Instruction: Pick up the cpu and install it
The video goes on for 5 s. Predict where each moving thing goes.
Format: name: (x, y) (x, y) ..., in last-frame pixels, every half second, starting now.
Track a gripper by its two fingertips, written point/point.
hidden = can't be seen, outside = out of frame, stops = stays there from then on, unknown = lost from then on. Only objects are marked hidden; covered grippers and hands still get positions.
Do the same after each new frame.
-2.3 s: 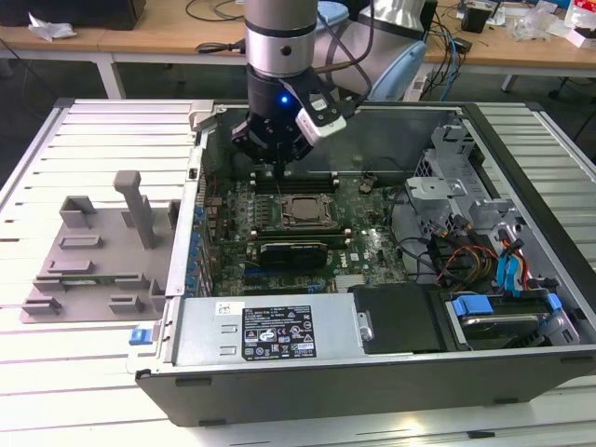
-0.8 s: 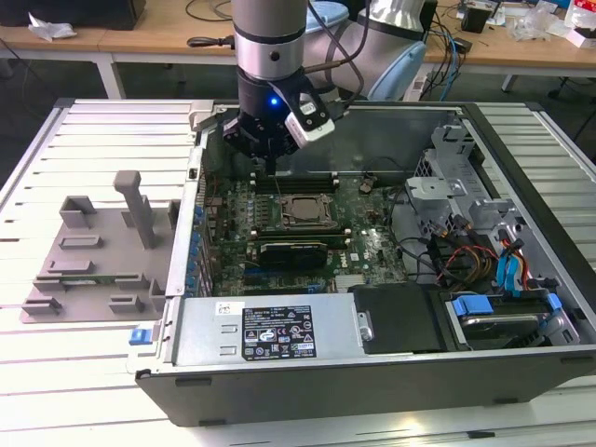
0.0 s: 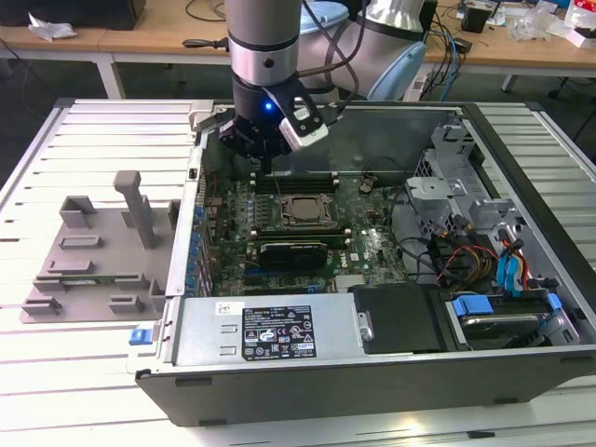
metal CPU socket lever: (277, 184) (277, 184) (277, 184) (277, 184) (279, 184) (282, 183) (293, 186) (299, 187) stops
gripper: (268, 174)/(267, 174) (265, 169)/(264, 169) (264, 170)/(264, 170) (264, 170)/(264, 170) (269, 171)/(268, 171) (278, 172)/(278, 172) (289, 173)/(289, 173) (292, 173)/(291, 173) (292, 175)/(292, 175) (292, 180)/(292, 180) (293, 184)/(293, 185)

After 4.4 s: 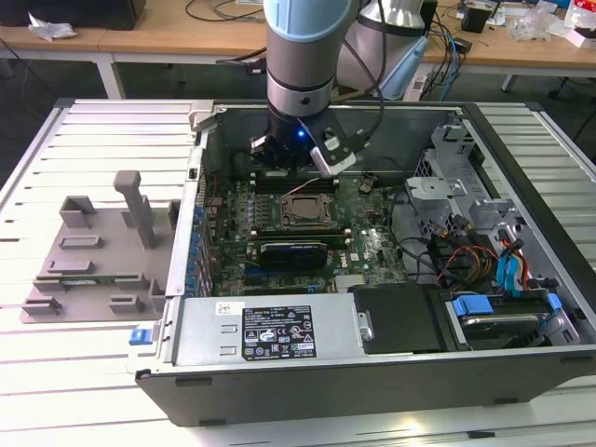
gripper: (292, 179)/(292, 179) (293, 184)/(292, 184) (294, 187)/(294, 187) (294, 187)/(294, 187) (295, 188)/(295, 188) (297, 189)/(296, 189) (298, 190)/(298, 190) stops

